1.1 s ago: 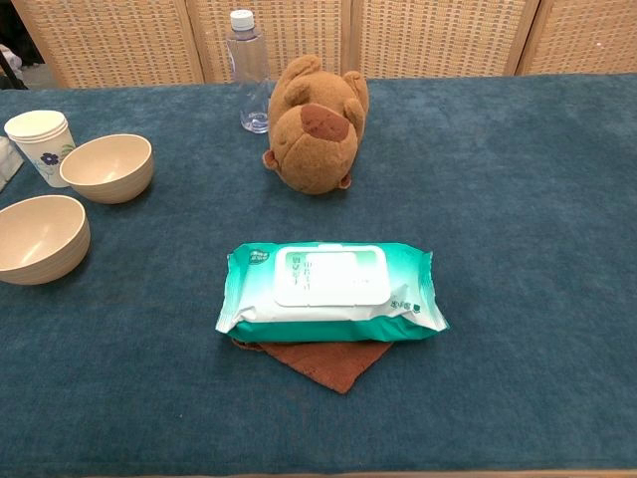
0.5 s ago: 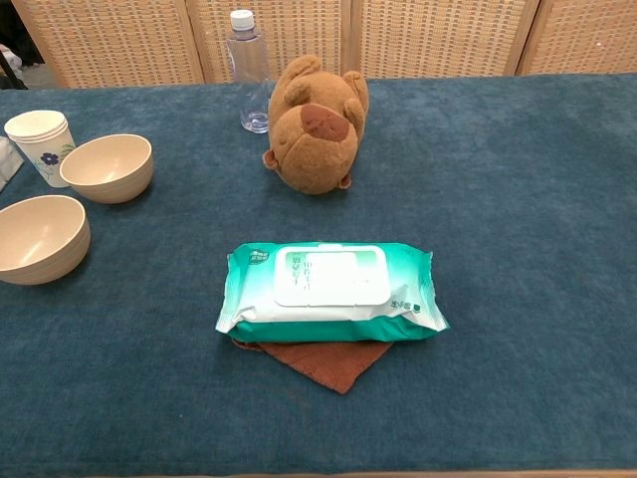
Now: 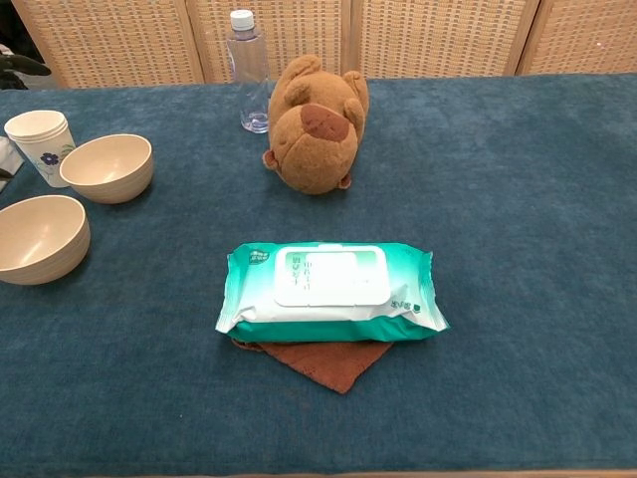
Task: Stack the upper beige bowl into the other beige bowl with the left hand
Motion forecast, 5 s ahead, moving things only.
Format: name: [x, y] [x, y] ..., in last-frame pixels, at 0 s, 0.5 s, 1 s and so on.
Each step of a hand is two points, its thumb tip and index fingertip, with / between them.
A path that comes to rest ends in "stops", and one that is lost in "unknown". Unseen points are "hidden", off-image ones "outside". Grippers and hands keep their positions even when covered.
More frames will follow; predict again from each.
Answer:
beige bowl: [107, 169] [107, 169] [107, 169] [116, 167] [128, 156] [110, 133] [44, 160] [16, 197] [28, 222] [29, 231] [29, 231]
left robot hand: [14, 176]/[50, 73] [62, 179]/[89, 130] [91, 188]/[106, 158] [103, 190]/[110, 171] [104, 180]/[105, 169] [80, 160]/[80, 149] [11, 188]/[10, 179] outside outside outside outside

